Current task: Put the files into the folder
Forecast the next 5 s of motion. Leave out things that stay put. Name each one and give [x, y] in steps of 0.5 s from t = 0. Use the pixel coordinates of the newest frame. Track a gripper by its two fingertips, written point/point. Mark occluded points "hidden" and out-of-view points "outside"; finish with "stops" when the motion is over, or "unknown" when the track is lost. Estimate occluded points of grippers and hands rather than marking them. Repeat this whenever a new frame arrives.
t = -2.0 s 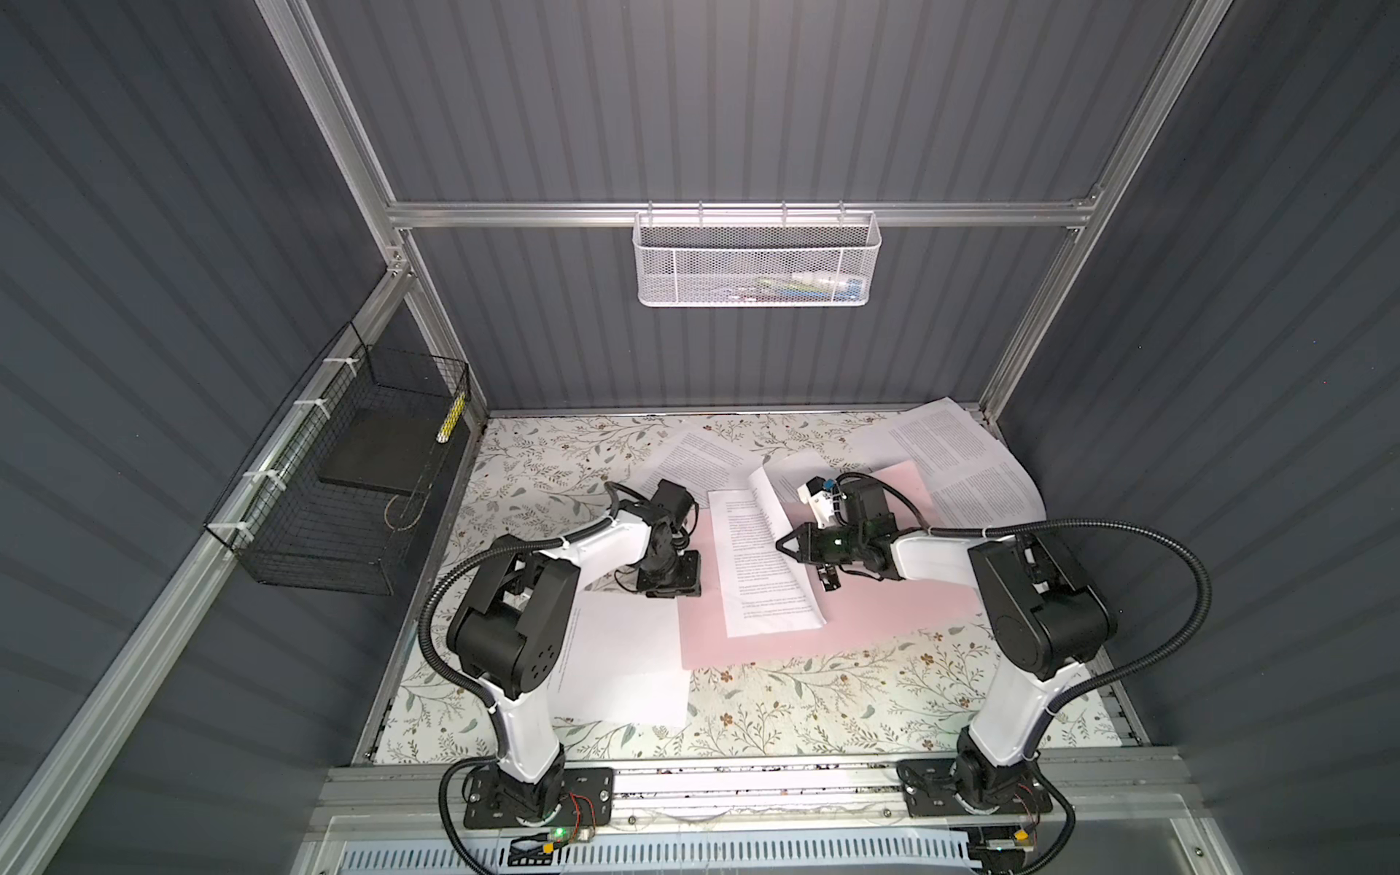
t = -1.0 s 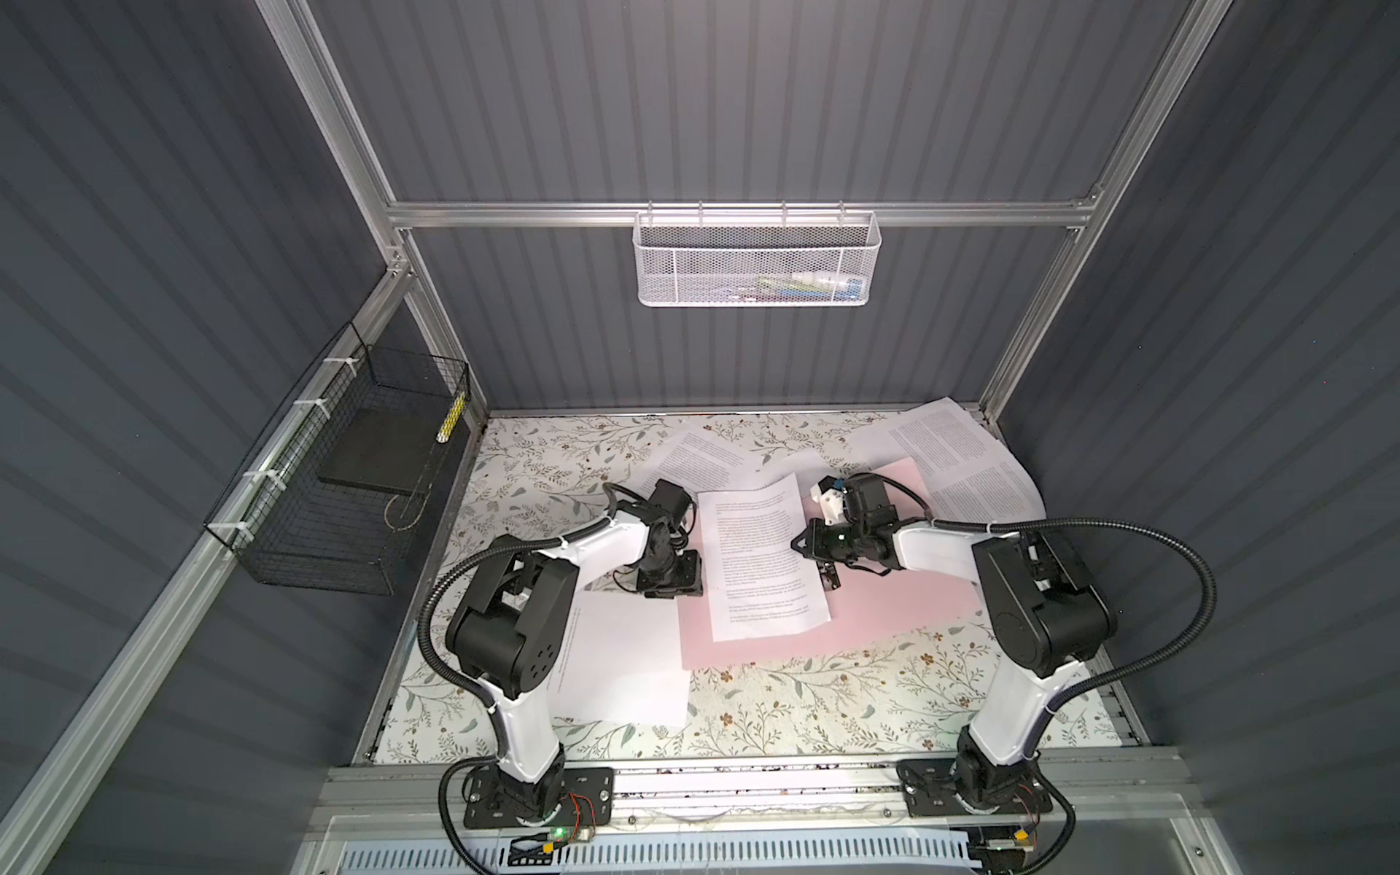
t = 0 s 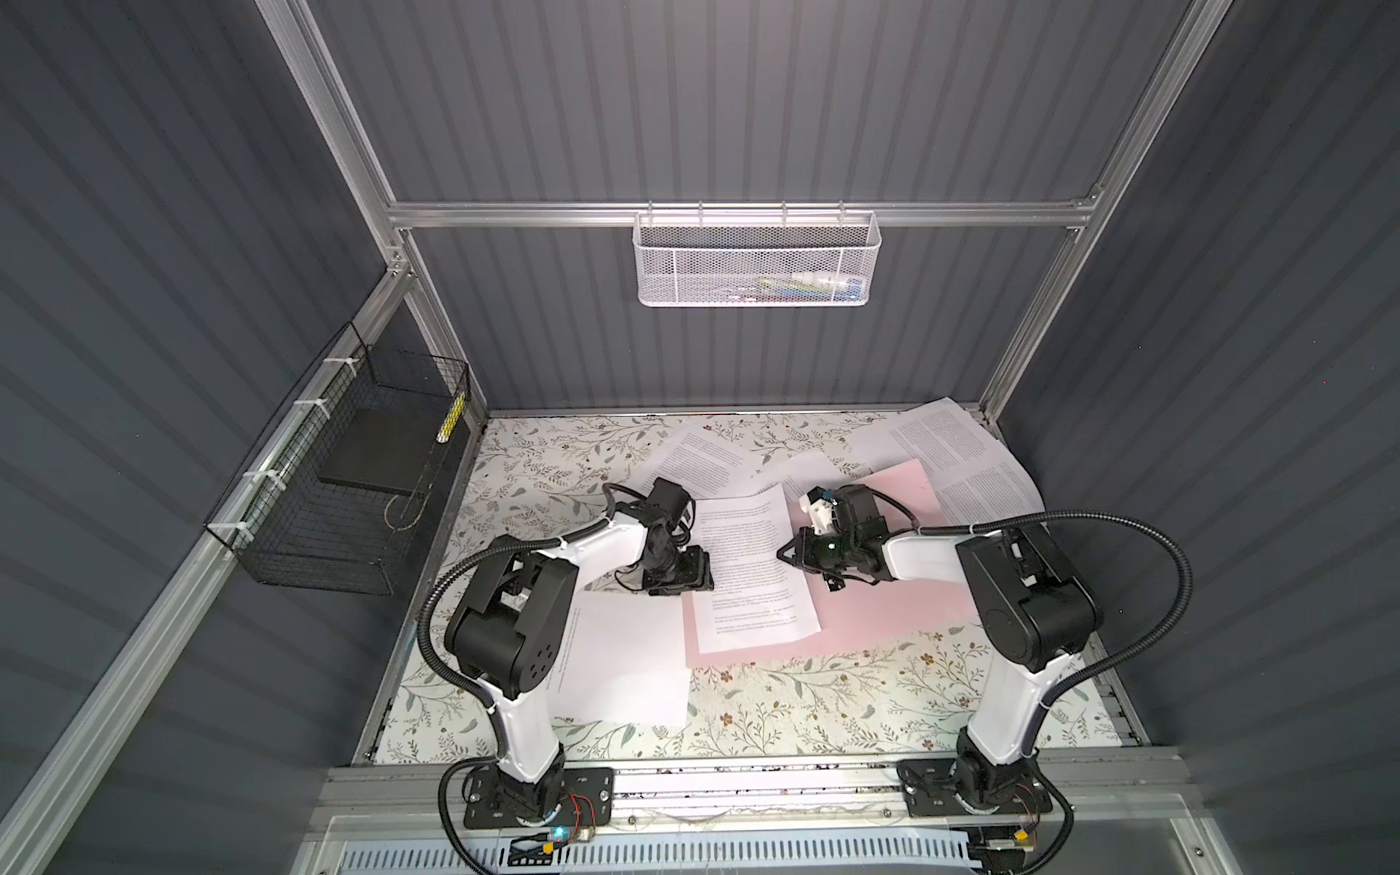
robot's left gripper: [683, 592]/[713, 588] [683, 592]/[714, 588] [685, 591]/[715, 587] [686, 590]/[717, 586] [690, 589]/[720, 584] [691, 589]/[720, 584] [691, 588]/[721, 583] [671, 557]/[719, 549] [572, 652]/[624, 616] [566, 663]/[610, 618] [564, 656]/[600, 609]
robot's right gripper: [778, 553]/[778, 553] [779, 560]/[779, 560] [776, 563]/[776, 563] [778, 564]/[778, 564] [783, 565]/[783, 565] [782, 568]/[782, 568] [778, 567]/[784, 570] [775, 547]/[811, 556] [778, 537]/[815, 545] [735, 540]/[770, 544] [688, 557]/[724, 552]

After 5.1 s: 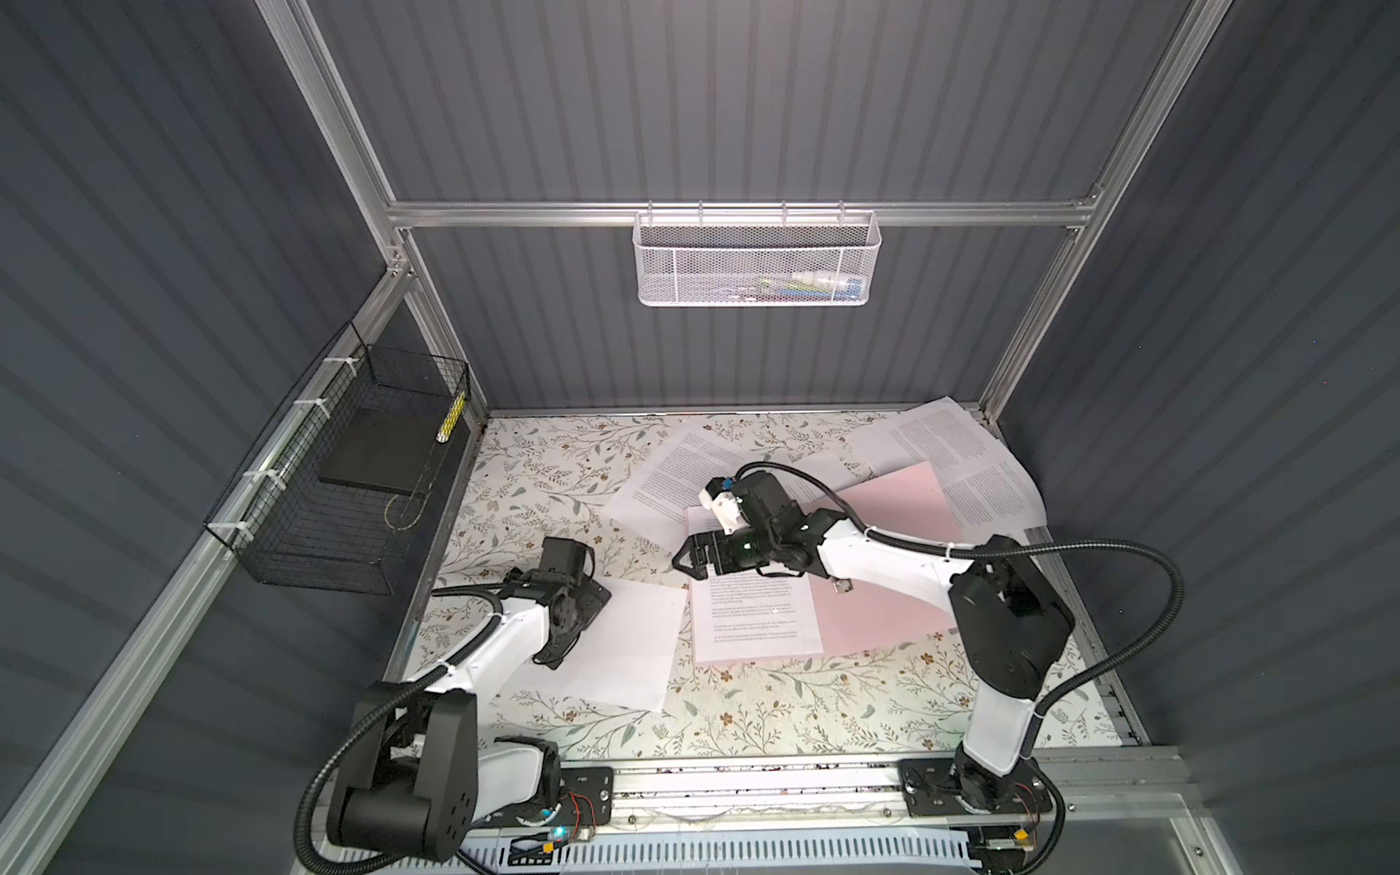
mostly blank sheet: [591, 639] [582, 626] [582, 621] [578, 616] [584, 605] [591, 608] [592, 606] [642, 571] [762, 511] [874, 548] [895, 558]
robot's left gripper: [557, 647]/[593, 601] [545, 626]/[584, 585] [544, 620]/[585, 581] [548, 608]/[589, 571] [554, 596]/[595, 562] [553, 594]/[595, 561] [559, 593]/[600, 559] [567, 594]/[609, 560] [596, 574]/[638, 545] [644, 577]/[686, 553] [649, 573]/[690, 549]
robot's right gripper: [674, 563]/[711, 555] [640, 598]/[677, 580] [627, 600]/[663, 581] [601, 627]/[632, 607] [597, 589]/[620, 576] [605, 586]/[620, 577] [613, 582]/[618, 580] [643, 570]/[643, 570] [824, 507]/[824, 507] [934, 552]/[934, 552] [943, 549]/[943, 549]

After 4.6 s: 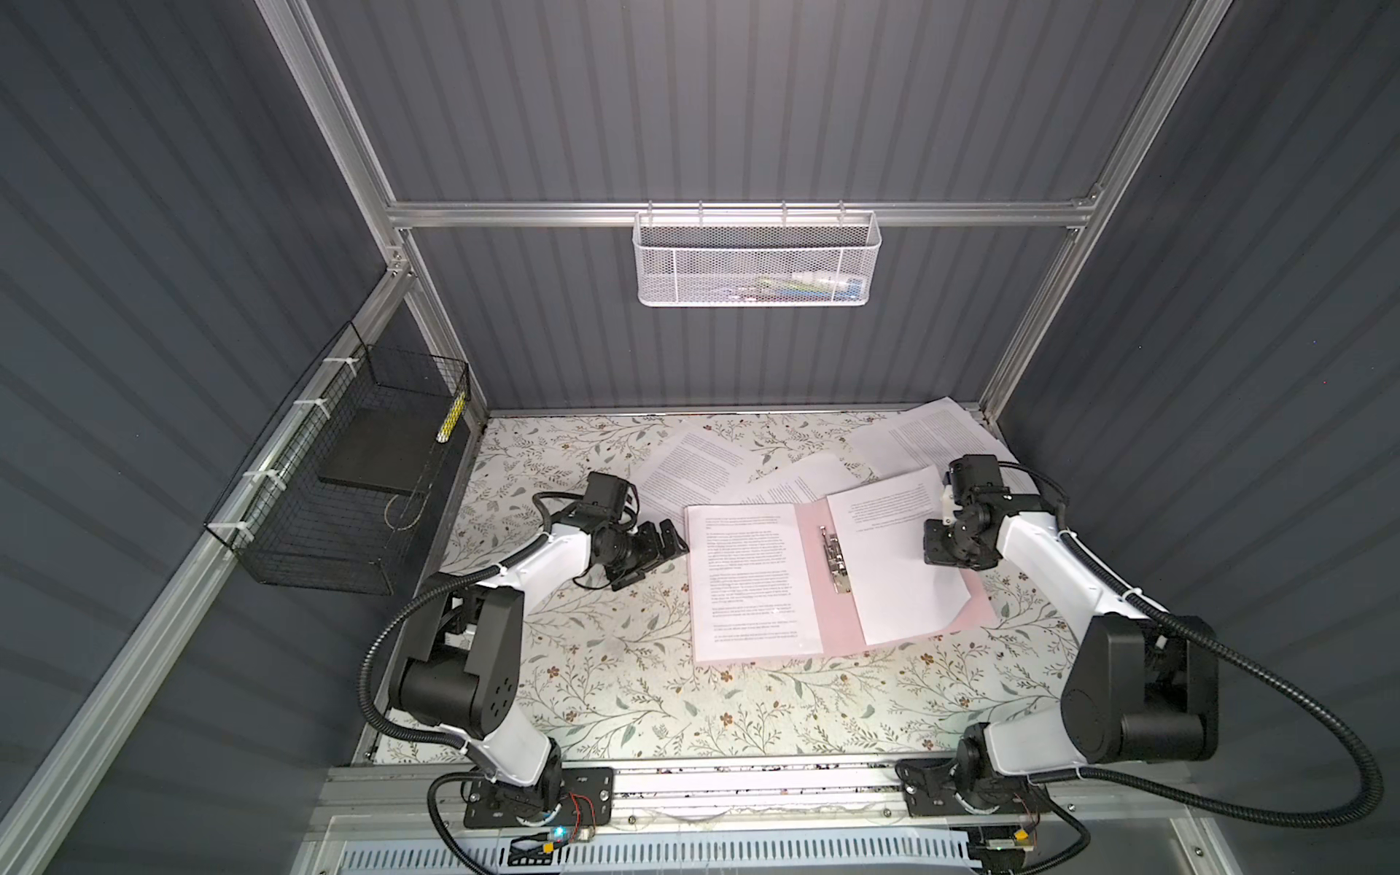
pink folder: [831, 569] [832, 570] [833, 571] [833, 570] [832, 571] [834, 570] [837, 569] [821, 569] [788, 566] [773, 564] [772, 564]
densely printed sheet: [752, 580] [754, 576] [755, 573] [756, 569] [753, 576] [755, 575] [758, 572] [739, 568] [708, 563] [694, 560] [693, 560]
mostly blank sheet: [897, 556] [895, 559] [892, 562] [890, 561] [887, 562] [887, 561] [888, 559] [874, 560] [847, 570] [833, 571] [830, 565]
printed sheet: [796, 503] [796, 503] [796, 503] [796, 503] [796, 503] [798, 503] [800, 503] [790, 503] [761, 500] [745, 499] [744, 499]
robot's left gripper: [646, 574]/[688, 550] [649, 573]/[690, 549] [650, 573]/[690, 549] [651, 574]/[691, 550] [691, 573]/[718, 551] [682, 578]/[713, 555] [710, 563]/[711, 563] [700, 551]/[701, 550] [651, 543]/[652, 543] stops
robot's right gripper: [941, 551]/[941, 551] [940, 548]/[940, 548] [924, 550]/[924, 550] [910, 541]/[910, 541] [909, 550]/[910, 550] [919, 552]/[919, 552] [918, 550]/[918, 550] [901, 547]/[901, 547] [866, 562]/[866, 562] stops

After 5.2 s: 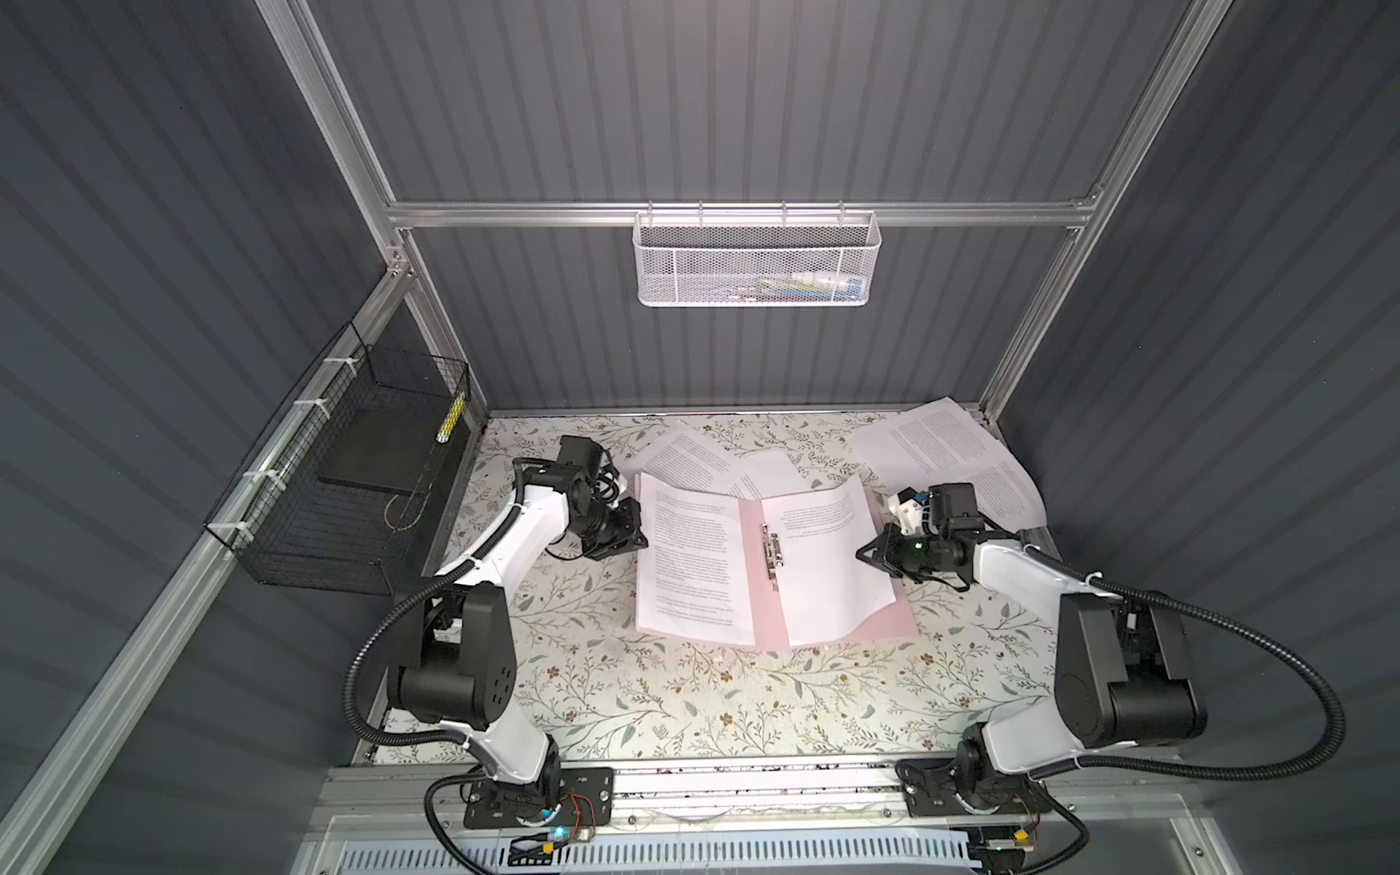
pink folder: [772, 564] [772, 564] [772, 564] [772, 564] [774, 564] [760, 582] [750, 590] stops
densely printed sheet: [693, 560] [693, 560] [693, 560] [693, 560] [698, 560] [683, 575] [671, 583] [665, 598] stops
mostly blank sheet: [829, 562] [829, 565] [829, 567] [838, 564] [840, 567] [824, 586] stops
printed sheet: [971, 497] [971, 497] [971, 497] [971, 497] [971, 497] [971, 497] [971, 497] [971, 500] [960, 501] [932, 507] [932, 512]
robot's left gripper: [646, 545]/[647, 545] [647, 545]/[647, 544] [647, 545]/[647, 544] [647, 545]/[648, 544] [651, 544]/[651, 543] [642, 555]/[643, 555] [622, 562]/[631, 558] [575, 527]/[623, 509] [682, 493]/[727, 482] [751, 475]/[791, 465] [813, 497]/[851, 487]
robot's right gripper: [859, 553]/[859, 553] [856, 557]/[857, 557] [854, 557]/[855, 557] [839, 549]/[873, 565] [867, 543]/[911, 559] [886, 539]/[930, 560] [901, 542]/[939, 572] [926, 501]/[962, 536] [929, 495]/[959, 532] [881, 498]/[905, 535] [967, 481]/[989, 523]

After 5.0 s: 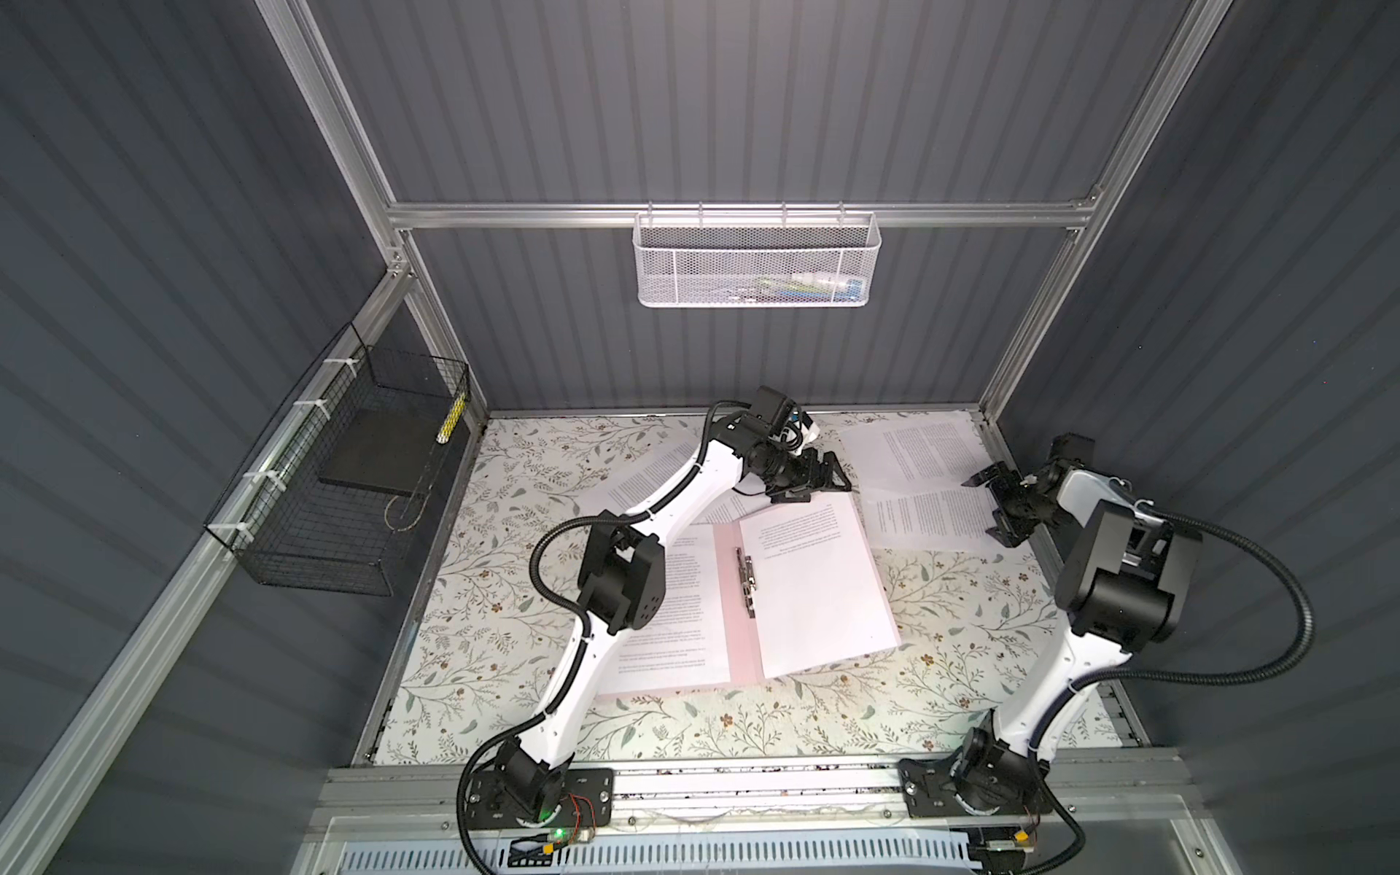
pink folder: [744, 595] [744, 595] [744, 595] [744, 595] [744, 595] [717, 600] [653, 598] [632, 590] stops
densely printed sheet: [663, 604] [663, 604] [663, 604] [663, 604] [663, 604] [637, 611] [574, 600] [551, 595] stops
mostly blank sheet: [818, 582] [818, 582] [818, 581] [818, 579] [818, 578] [792, 581] [731, 587] [705, 576] stops
printed sheet: [932, 512] [932, 510] [932, 510] [932, 510] [932, 510] [932, 510] [932, 510] [932, 510] [932, 510] [932, 513] [930, 549]
printed sheet: [667, 483] [667, 483] [667, 483] [667, 483] [667, 483] [664, 483] [638, 478] [625, 475] stops
printed sheet: [726, 514] [726, 514] [726, 514] [726, 514] [726, 514] [711, 516] [679, 518] [665, 517] stops
robot's left gripper: [813, 497]/[851, 487] [849, 488]/[884, 479] [806, 481]/[841, 469] [764, 464]/[800, 451] [746, 466]/[781, 452] [735, 471]/[771, 457] [727, 471]/[764, 457] [726, 465]/[764, 451] [766, 483]/[806, 474] [776, 499]/[816, 492] [778, 492]/[819, 485]
robot's right gripper: [967, 481]/[989, 523] [931, 488]/[955, 528] [913, 480]/[942, 516] [864, 484]/[894, 509] [844, 530]/[855, 540] [826, 539]/[826, 539] [765, 554]/[765, 554] [737, 530]/[757, 546] [840, 497]/[872, 526] [840, 494]/[874, 521] [847, 545]/[877, 579]

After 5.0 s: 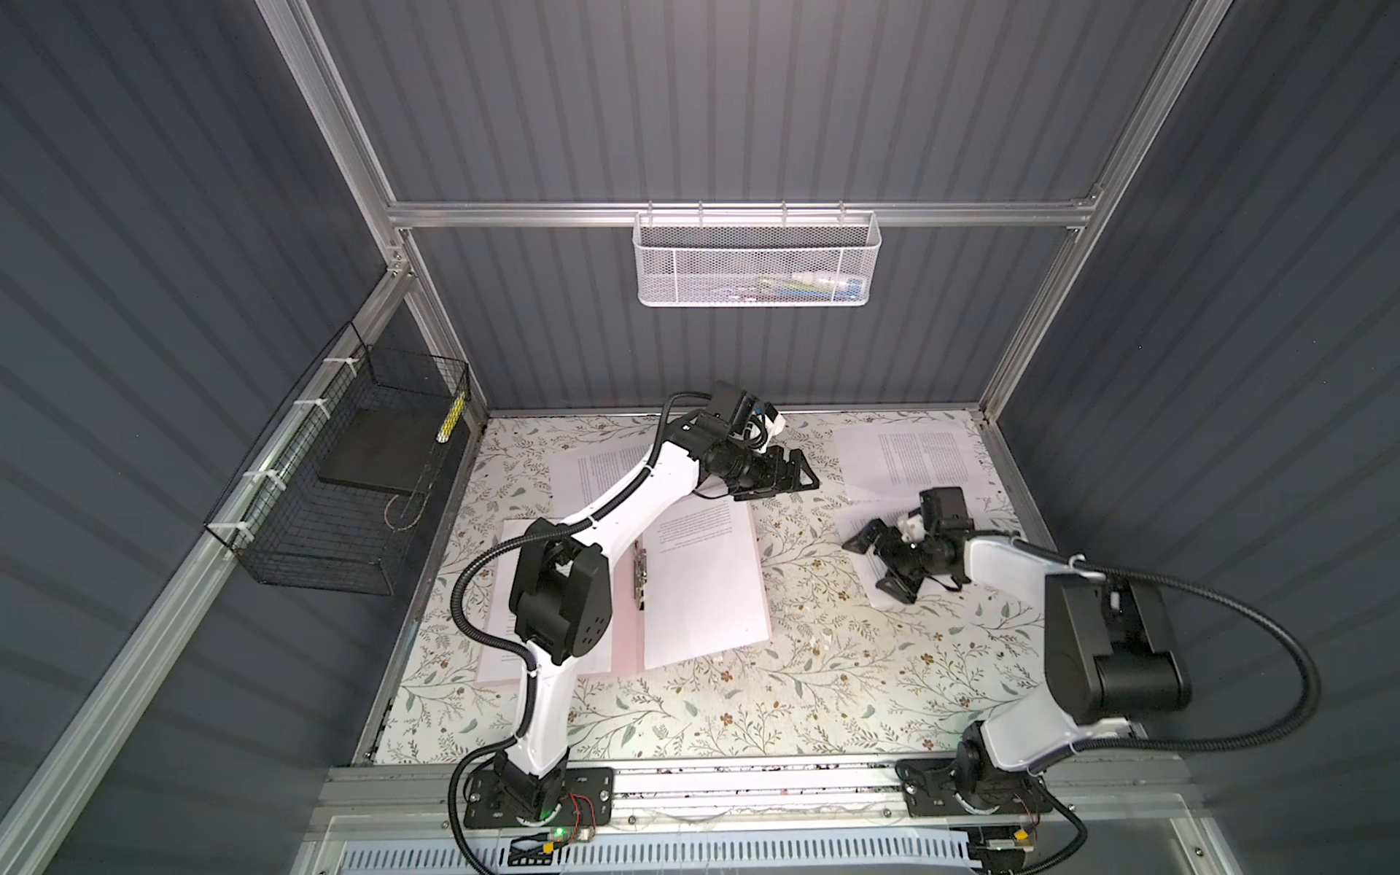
printed sheet: [930, 549] [925, 551] [908, 557] [905, 586] [908, 604] [908, 604] [897, 598] [889, 587] [892, 581] [896, 578] [856, 503]
robot's left gripper: [778, 492]/[819, 485] [815, 521]/[861, 521] [807, 528]/[853, 528] [804, 515]/[849, 516] [850, 583]/[898, 596] [840, 608]/[888, 624] [839, 609]/[886, 625] [839, 609]/[886, 623] [839, 609]/[886, 622] [837, 604]/[884, 615] [798, 500]/[846, 502]
robot's right gripper: [847, 545]/[877, 579] [880, 500]/[910, 535] [849, 493]/[879, 524] [839, 550]/[866, 582] [944, 510]/[971, 551] [961, 538]/[993, 580] [952, 533]/[981, 575] [912, 539]/[933, 582] [904, 542]/[918, 580] [919, 577]/[919, 577] [895, 482]/[896, 482]

